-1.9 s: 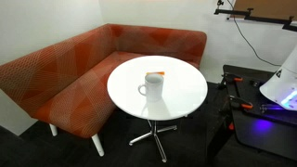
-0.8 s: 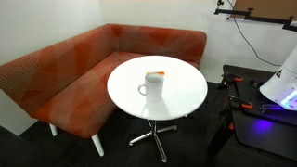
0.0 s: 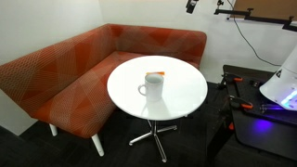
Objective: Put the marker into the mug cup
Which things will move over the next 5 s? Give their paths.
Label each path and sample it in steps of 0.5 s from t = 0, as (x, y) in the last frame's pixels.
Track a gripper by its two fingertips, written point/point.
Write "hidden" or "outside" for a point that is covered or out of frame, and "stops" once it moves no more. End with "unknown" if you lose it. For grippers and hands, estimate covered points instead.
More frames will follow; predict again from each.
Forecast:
gripper: (187, 8)/(189, 12) (178, 18)/(179, 23) (174, 32)/(175, 39) (173, 35)/(173, 41) (164, 41)/(163, 48) (160, 50)/(160, 57) (159, 57)/(159, 64) (158, 62)/(159, 70) (158, 66)/(158, 74) (155, 67)/(156, 75) (154, 69)/(155, 75)

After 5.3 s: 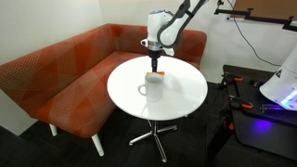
orange marker: (155, 73) (155, 69) (154, 64) (155, 53) (159, 48) (160, 47) (157, 47) (152, 45) (148, 44) (146, 46) (148, 48)
gripper: (154, 71)/(154, 75) (153, 72)/(153, 73) (152, 64)/(152, 65) (154, 53)/(153, 54) (157, 47)/(156, 49) (158, 47)/(158, 48) (154, 46)/(154, 48) (150, 44)/(150, 45) (145, 44)/(146, 45) (143, 46)/(145, 46) (146, 49)/(148, 49)

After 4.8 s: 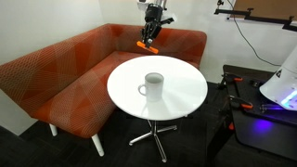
orange marker: (148, 47) (149, 49) (146, 52) (142, 55) (145, 54) (149, 58) (151, 66) (152, 77) (153, 82) stops
gripper: (144, 48)/(147, 48) (146, 50)/(149, 50) (143, 52)/(146, 52) (139, 56)/(142, 56) (142, 55)/(146, 55) (146, 58)/(150, 57) (148, 67)/(152, 67) (146, 71)/(155, 69) (141, 68)/(160, 64) (138, 57)/(159, 54) (139, 48)/(160, 46)

